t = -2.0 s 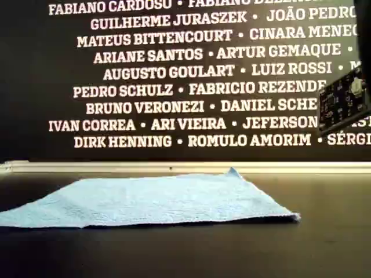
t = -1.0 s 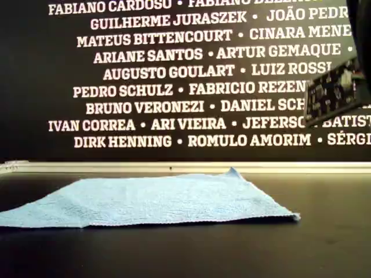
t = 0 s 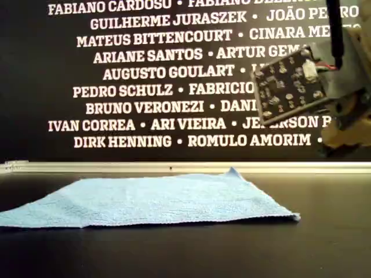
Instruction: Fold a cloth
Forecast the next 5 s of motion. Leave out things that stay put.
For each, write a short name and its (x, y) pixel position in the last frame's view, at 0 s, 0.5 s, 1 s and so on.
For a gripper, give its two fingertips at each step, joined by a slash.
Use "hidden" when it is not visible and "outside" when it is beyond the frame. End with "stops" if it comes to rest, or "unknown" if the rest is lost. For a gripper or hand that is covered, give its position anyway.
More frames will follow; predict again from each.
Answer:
left gripper: outside outside outside outside (0, 223)/(4, 190) (1, 227)/(27, 190) (0, 225)/(30, 188) (3, 223)/(24, 197) (7, 221)/(19, 208) (9, 219)/(14, 214) (12, 217)/(16, 212)
right gripper: (333, 155)/(321, 151) (314, 192)/(302, 164) (301, 205)/(289, 175) (290, 212)/(276, 186) (283, 217)/(269, 193) (283, 217)/(269, 193) (283, 217)/(269, 193) (283, 217)/(272, 200) (283, 218)/(276, 209) (286, 216)/(279, 211) (291, 211)/(285, 206)

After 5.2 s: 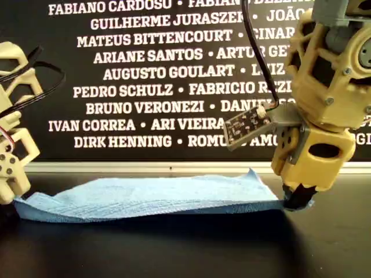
light blue cloth: (162, 197) (165, 198) (166, 200) (165, 201) (163, 202) (163, 202) (163, 201) (163, 199) (164, 193) (164, 189) (166, 185)
left gripper: (13, 217)/(17, 211) (15, 216)/(19, 210) (15, 216)/(29, 202) (7, 218)/(30, 194) (1, 221)/(28, 193) (4, 221)/(31, 197) (4, 221)/(17, 208) (4, 211)/(11, 204) (28, 194)/(33, 190) (70, 176)/(75, 173) (85, 169)/(90, 167)
right gripper: (293, 209)/(288, 204) (297, 213)/(290, 207) (298, 215)/(290, 202) (299, 214)/(289, 196) (302, 222)/(291, 202) (301, 231)/(290, 213) (292, 225)/(287, 218) (288, 199)/(282, 195) (277, 178)/(271, 174) (262, 172)/(257, 169) (259, 165)/(254, 162)

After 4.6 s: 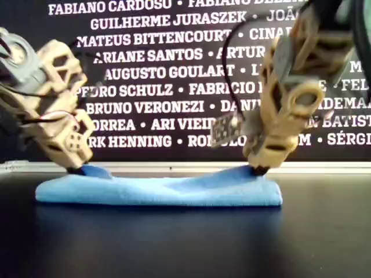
light blue cloth: (163, 189) (166, 184) (172, 181) (178, 182) (176, 184) (169, 186) stops
left gripper: (78, 174)/(83, 171) (87, 168)/(92, 166) (95, 169)/(100, 166) (100, 174)/(106, 166) (99, 174)/(109, 157) (95, 174)/(106, 156) outside outside outside (0, 200)/(10, 177) (16, 202)/(30, 178)
right gripper: (259, 174)/(254, 171) (259, 163)/(254, 160) (258, 155)/(254, 152) (258, 152)/(252, 147) (260, 150)/(250, 142) (262, 149)/(252, 141) outside (336, 39)/(328, 34) (336, 118)/(328, 112) (327, 175)/(319, 168) (307, 196)/(299, 181)

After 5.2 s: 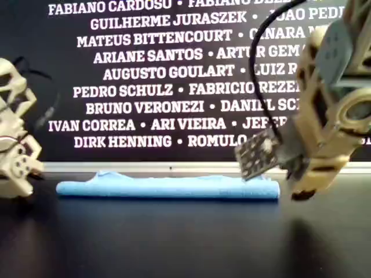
light blue cloth: (169, 186) (169, 186) (169, 186) (169, 186) (169, 186) (169, 186) (165, 185) (161, 186) (164, 191) (155, 198) (155, 204)
left gripper: (26, 204)/(43, 178) (54, 200)/(67, 174) (61, 200)/(73, 173) (63, 199)/(76, 172) (65, 198)/(77, 174) (67, 198)/(75, 183) (60, 196)/(64, 190) (44, 196)/(49, 191) (29, 203)/(35, 198) (5, 211)/(10, 205) (0, 212)/(4, 195)
right gripper: (298, 198)/(289, 178) (286, 196)/(277, 177) (282, 203)/(273, 182) (276, 198)/(267, 177) (272, 196)/(262, 176) (270, 200)/(263, 187) (267, 191)/(262, 186) (271, 177)/(265, 174) (285, 180)/(279, 176) (286, 188)/(280, 184) (293, 181)/(283, 171)

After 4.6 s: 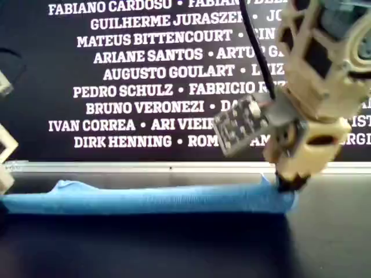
light blue cloth: (153, 200) (155, 205) (157, 209) (157, 210) (157, 210) (157, 210) (157, 210) (157, 210) (157, 206) (150, 197) (131, 192)
left gripper: (0, 213)/(5, 206) (0, 212)/(3, 192) (0, 211)/(2, 181) outside outside outside outside outside outside outside outside
right gripper: (286, 191)/(279, 186) (294, 178)/(284, 167) (303, 165)/(290, 150) (311, 149)/(303, 140) (315, 181)/(304, 164) (316, 229)/(298, 196) (307, 233)/(286, 202) (307, 233)/(291, 215) (290, 203)/(282, 198) (231, 148)/(224, 145) (152, 133)/(145, 129)

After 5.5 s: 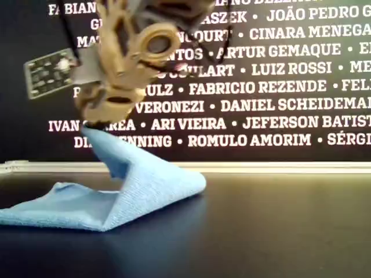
light blue cloth: (107, 189) (93, 188) (87, 194) (83, 199) stops
right gripper: (94, 127)/(86, 124) (49, 128)/(41, 125) (26, 152)/(17, 150) (43, 163)/(29, 145) outside outside (330, 5)/(301, 15) outside outside outside outside

